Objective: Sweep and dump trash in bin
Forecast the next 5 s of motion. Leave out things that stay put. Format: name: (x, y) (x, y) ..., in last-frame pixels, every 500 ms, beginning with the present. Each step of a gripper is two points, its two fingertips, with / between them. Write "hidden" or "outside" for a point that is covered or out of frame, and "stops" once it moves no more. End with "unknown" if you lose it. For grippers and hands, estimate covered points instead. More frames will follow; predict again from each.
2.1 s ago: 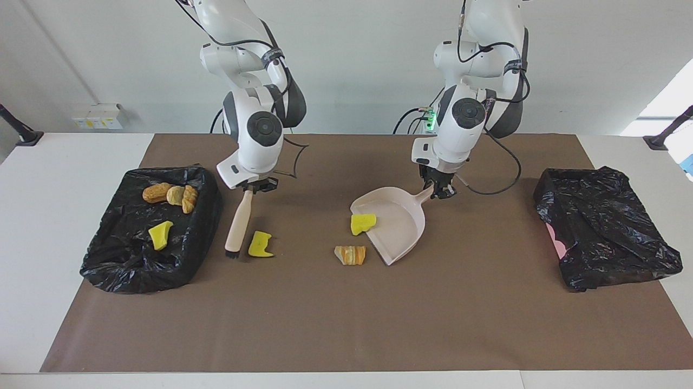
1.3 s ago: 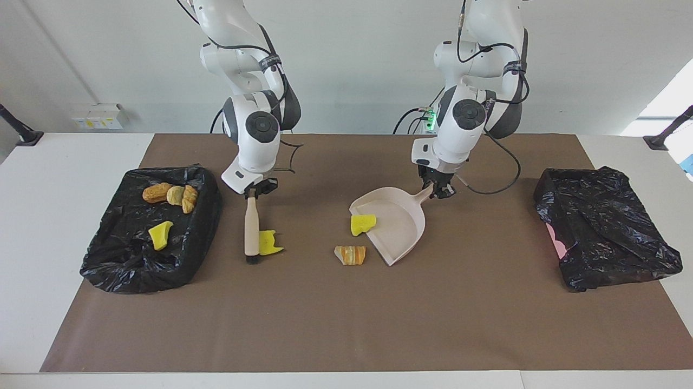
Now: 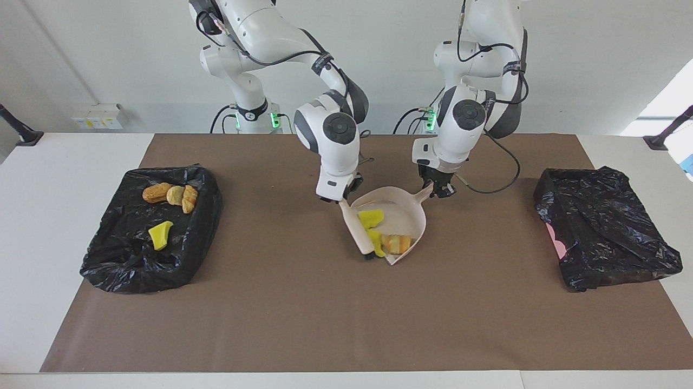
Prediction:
beige hand brush: (356, 226) (370, 216) (330, 215) (338, 193) (356, 169) (372, 165) (378, 166) stops
pale pink dustpan: (392, 220) (394, 221) (406, 230) (451, 237) (516, 224) (582, 202) (633, 191) (654, 200) (659, 193) (658, 184) (620, 188)
yellow sponge piece: (375, 243) (393, 228) (400, 242) (449, 253) (515, 240) (580, 216) (627, 202) (621, 215) (579, 221) stops
yellow sponge piece: (370, 218) (388, 208) (395, 217) (435, 228) (494, 215) (557, 192) (608, 179) (614, 191) (590, 196) (593, 198) hidden
striped croissant piece: (396, 244) (408, 224) (420, 229) (467, 236) (528, 222) (594, 200) (649, 190) (644, 207) (596, 221) stops
robot's left gripper: (426, 189)/(432, 196) (426, 189)/(433, 196) (430, 191)/(439, 197) (466, 192)/(476, 197) (516, 177)/(528, 181) (595, 151)/(607, 155) (669, 147)/(683, 151) (689, 154)/outside outside outside (663, 133)/(678, 139)
robot's right gripper: (335, 203)/(342, 199) (352, 193)/(359, 190) (314, 187)/(322, 184) (328, 164)/(337, 163) (345, 139)/(353, 139) (369, 145)/(376, 145) (371, 147)/(380, 146) (361, 142)/(386, 142) (341, 143)/(371, 142) (298, 141)/(331, 137) (237, 148)/(274, 140)

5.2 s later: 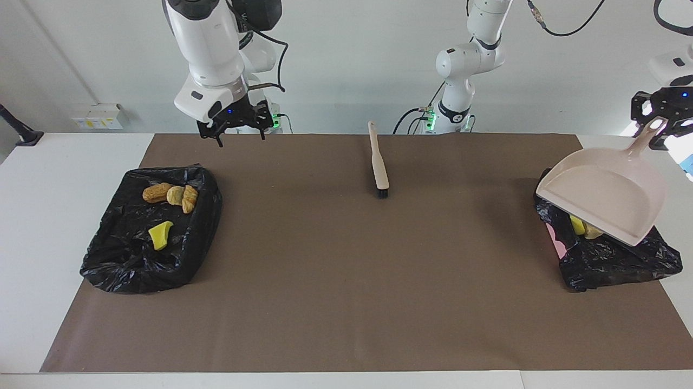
pale pink dustpan: (606, 189) (496, 215) (403, 242) (366, 254) (361, 253) stops
robot's left gripper: (637, 135)/(651, 141) (508, 161)/(521, 164) (397, 189)/(408, 191) (362, 209)/(372, 210) (355, 208)/(366, 208) (351, 208)/(369, 207) (371, 212)/(400, 208) (433, 194)/(463, 190) (463, 183)/(493, 180) (499, 175)/(530, 175) (522, 163)/(555, 165)
robot's right gripper: (222, 144)/(261, 138) (193, 145)/(233, 142) (163, 145)/(204, 145) (129, 138)/(168, 143) (134, 134)/(173, 138) (135, 135)/(174, 139) (143, 136)/(180, 139) (147, 138)/(185, 140) (152, 136)/(190, 138) stops

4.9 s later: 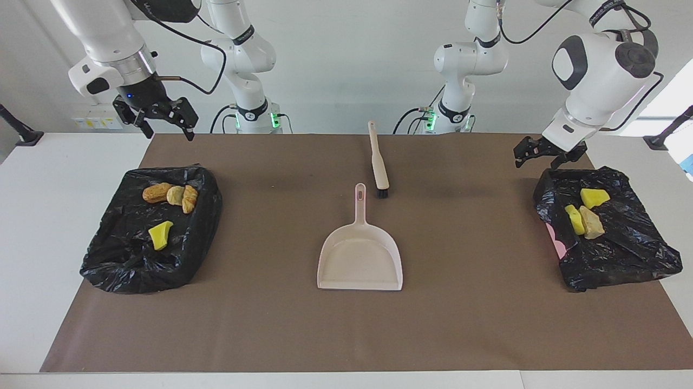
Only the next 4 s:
robot's left gripper: (519, 166)/(552, 167) (538, 140)/(575, 142) (531, 125)/(570, 128) stops

